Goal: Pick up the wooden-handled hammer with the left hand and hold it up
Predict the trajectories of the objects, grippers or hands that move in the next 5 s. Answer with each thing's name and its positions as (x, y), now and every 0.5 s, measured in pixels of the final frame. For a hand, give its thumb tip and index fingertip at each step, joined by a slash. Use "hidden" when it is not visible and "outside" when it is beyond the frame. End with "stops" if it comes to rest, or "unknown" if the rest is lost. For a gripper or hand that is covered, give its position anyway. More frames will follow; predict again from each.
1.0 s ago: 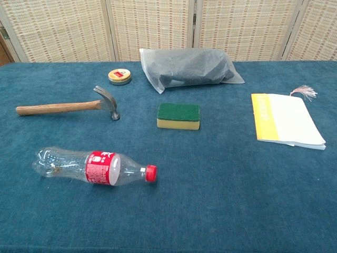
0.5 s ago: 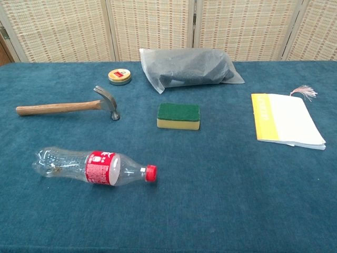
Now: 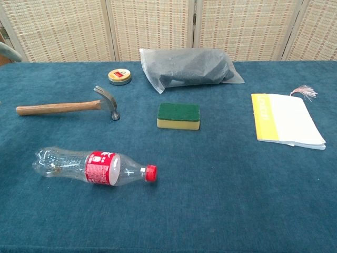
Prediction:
wooden-handled claw hammer: (74, 106) (74, 106) (74, 106) (74, 106) (74, 106) (73, 105) (89, 88) (126, 76) (128, 84) (128, 84) (123, 92)
left robot hand: (1, 103)/(21, 60) (62, 110)/(81, 81) (71, 115)/(79, 95) (75, 117)/(79, 103) (79, 113)/(81, 102) (83, 106)/(87, 99) (101, 92)/(106, 86) (135, 80)/(141, 72) (144, 88)/(150, 79) (144, 89)/(149, 79) (137, 97)/(144, 90)

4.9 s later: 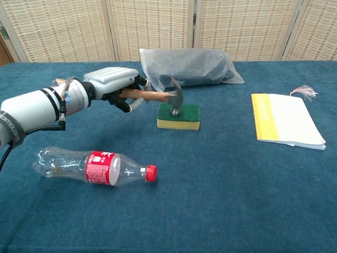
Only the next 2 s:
wooden-handled claw hammer: (128, 93) (104, 87) (92, 99) (96, 120) (96, 120)
left robot hand: (142, 99)/(149, 91) (118, 91)/(124, 84) (103, 98)/(109, 84) (92, 101)/(104, 61) outside

